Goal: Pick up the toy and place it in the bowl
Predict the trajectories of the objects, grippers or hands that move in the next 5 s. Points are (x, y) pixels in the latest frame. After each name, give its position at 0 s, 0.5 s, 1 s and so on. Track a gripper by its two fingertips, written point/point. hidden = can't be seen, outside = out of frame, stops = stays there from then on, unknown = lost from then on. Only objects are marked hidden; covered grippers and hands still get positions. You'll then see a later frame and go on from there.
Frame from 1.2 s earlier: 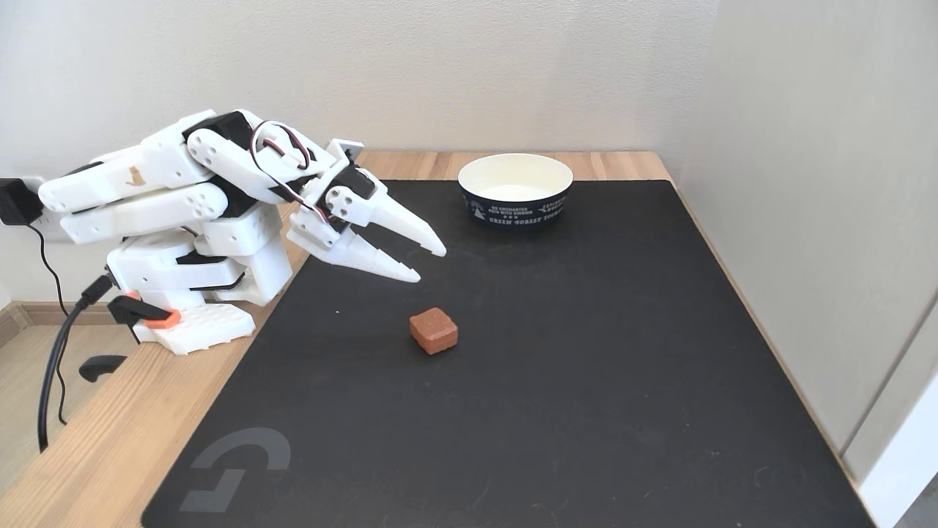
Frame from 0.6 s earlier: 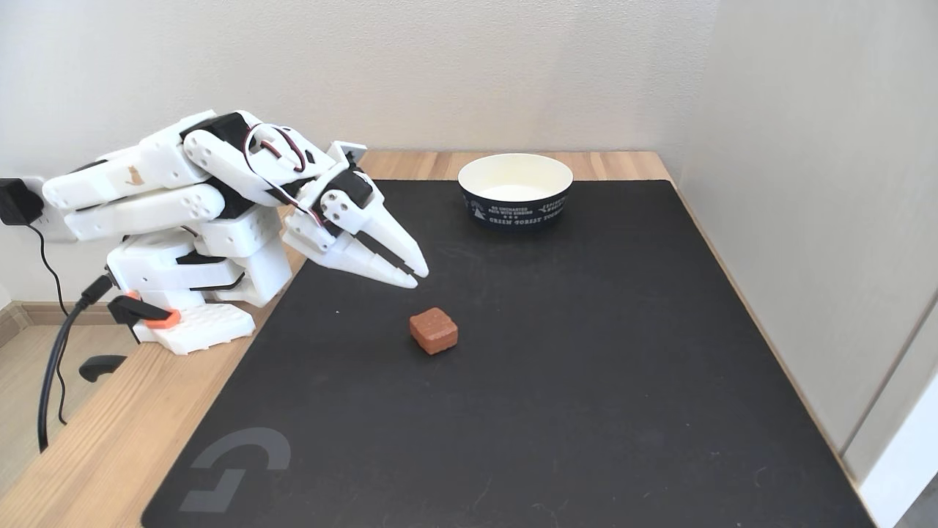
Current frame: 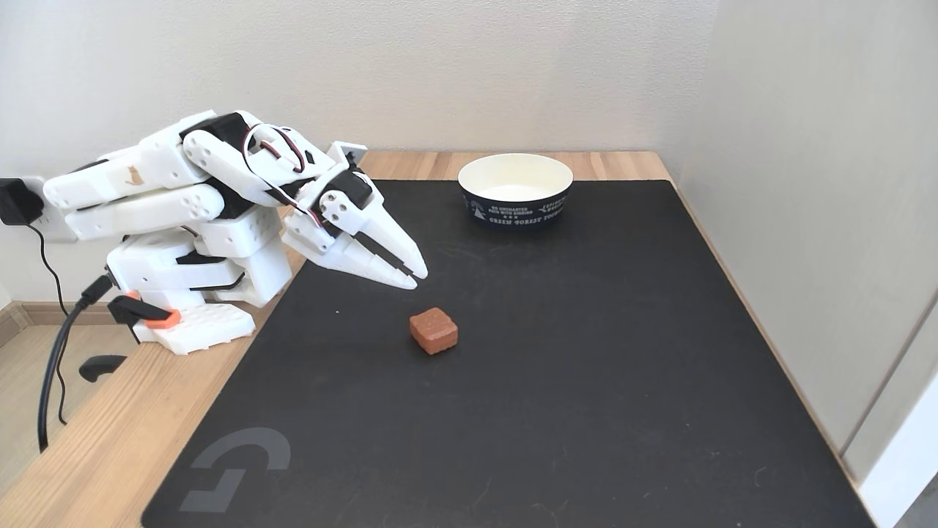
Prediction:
gripper: (418, 281)/(419, 280) (419, 282)/(422, 278) (420, 282)/(457, 237) (408, 247)/(447, 220) (413, 262)/(482, 258) (409, 299)/(474, 297) (406, 311)/(470, 304) (405, 307)/(466, 291) (390, 305)/(458, 289) (381, 338)/(450, 324) (395, 348)/(458, 334)

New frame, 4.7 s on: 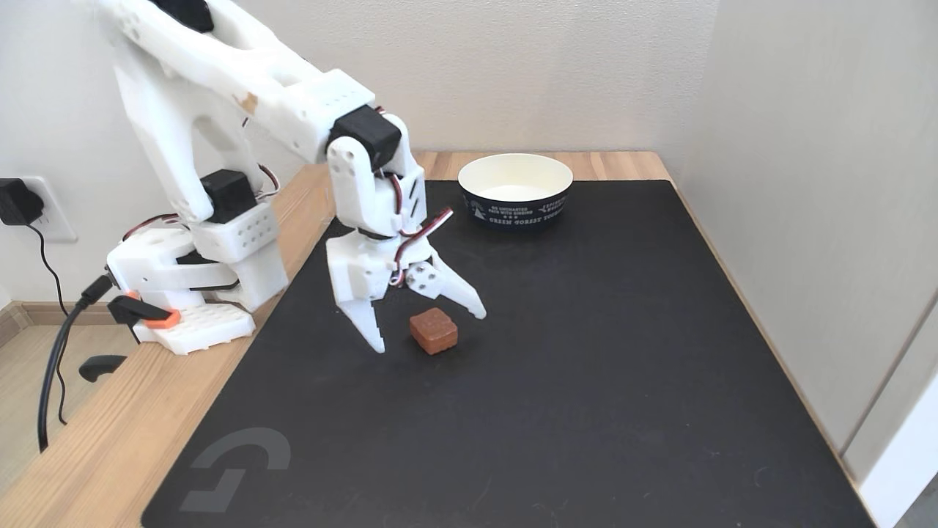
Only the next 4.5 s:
brown toy cube: (434, 331) (434, 331) (428, 336) (454, 278) (480, 221) (504, 179) (515, 200) stops
gripper: (387, 349)/(454, 336) (393, 350)/(456, 337) (398, 353)/(406, 351) (481, 262)/(488, 258) (518, 137)/(521, 132) (502, 173)/(507, 170) (516, 147)/(527, 137) (478, 192)/(478, 191) (424, 272)/(425, 271) (423, 268)/(423, 267)

